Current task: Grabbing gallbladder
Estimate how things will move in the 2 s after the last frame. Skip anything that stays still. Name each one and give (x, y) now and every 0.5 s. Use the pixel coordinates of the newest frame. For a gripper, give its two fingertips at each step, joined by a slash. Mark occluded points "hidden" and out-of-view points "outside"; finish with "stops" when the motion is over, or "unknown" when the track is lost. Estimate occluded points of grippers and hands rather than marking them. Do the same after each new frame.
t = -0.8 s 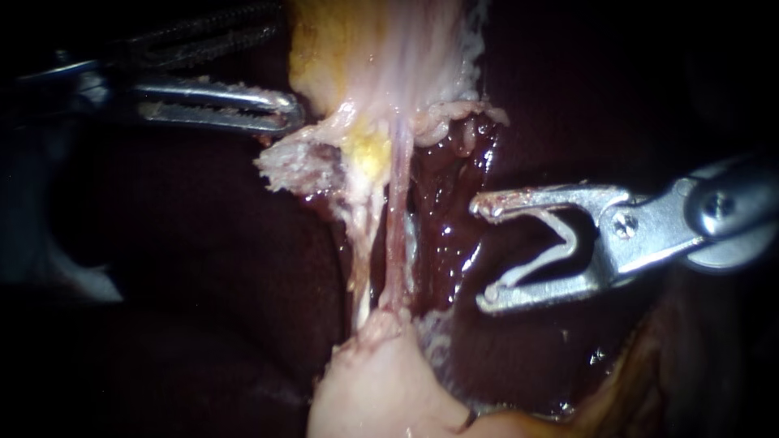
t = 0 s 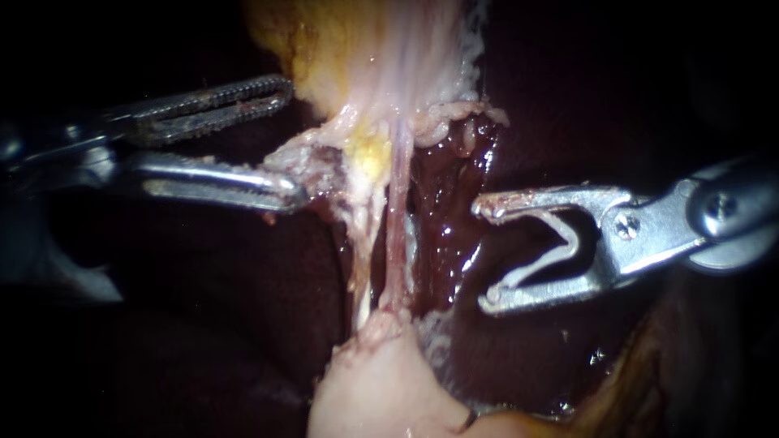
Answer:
gallbladder: (372, 67) (372, 67) (372, 67) (369, 66) (346, 62)
left gripper: (290, 88)/(303, 195) (321, 122)/(329, 196) (323, 144)/(326, 168) (303, 140)/(304, 152) (245, 90)/(245, 102)

